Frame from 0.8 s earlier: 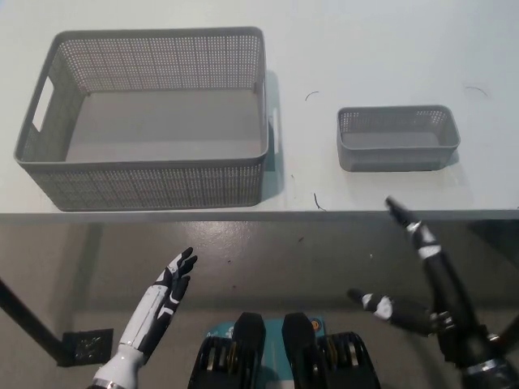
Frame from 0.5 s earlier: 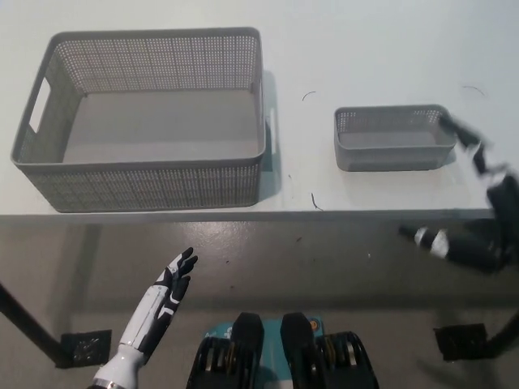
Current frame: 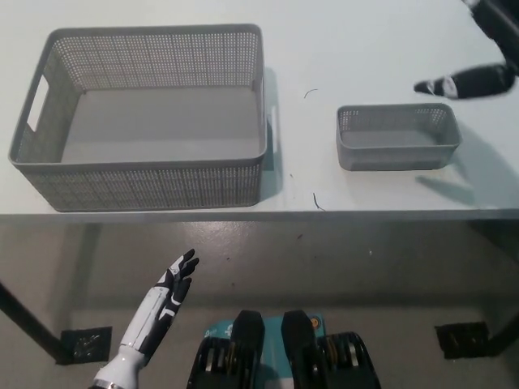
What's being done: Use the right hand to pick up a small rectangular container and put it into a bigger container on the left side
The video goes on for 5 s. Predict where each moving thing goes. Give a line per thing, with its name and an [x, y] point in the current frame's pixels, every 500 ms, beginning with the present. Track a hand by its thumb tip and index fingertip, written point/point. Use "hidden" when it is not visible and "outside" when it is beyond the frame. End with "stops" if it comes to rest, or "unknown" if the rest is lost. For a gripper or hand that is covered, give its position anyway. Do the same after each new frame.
small gray rectangular basket: [399, 137] [399, 137] [399, 137] [399, 137] [399, 137] [399, 137] [399, 137] [399, 138] [398, 139] [392, 133] [389, 47]
right robot hand: [414, 88]/[438, 0] [410, 76]/[378, 0] [405, 105]/[367, 36] [390, 135]/[361, 74] [399, 139]/[371, 79] [405, 144]/[378, 86] [404, 153]/[377, 98] [401, 161]/[374, 108] [392, 167]/[371, 117] [379, 156]/[375, 114] [374, 66]/[379, 22]

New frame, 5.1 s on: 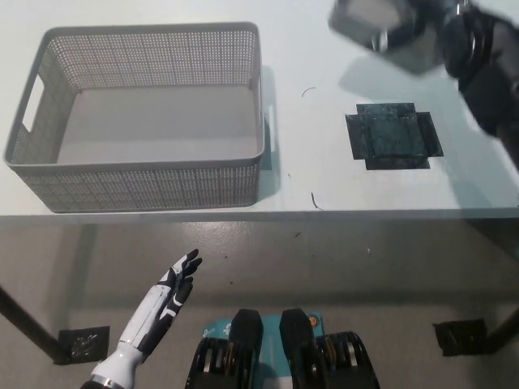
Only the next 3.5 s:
small gray rectangular basket: [389, 26] hidden [93, 6] [118, 56] [151, 116] [158, 129] stops
left robot hand: [192, 278]/[197, 250] [193, 276]/[199, 249] [195, 273]/[201, 245] [196, 273]/[202, 245] [199, 273]/[206, 240] [200, 272]/[207, 238] [199, 273]/[206, 241] [199, 271]/[206, 243]
right robot hand: [373, 44]/[379, 0] outside [71, 26]/[79, 0] [92, 75]/[78, 0] [109, 97]/[95, 10] outside outside [291, 173]/[303, 81]

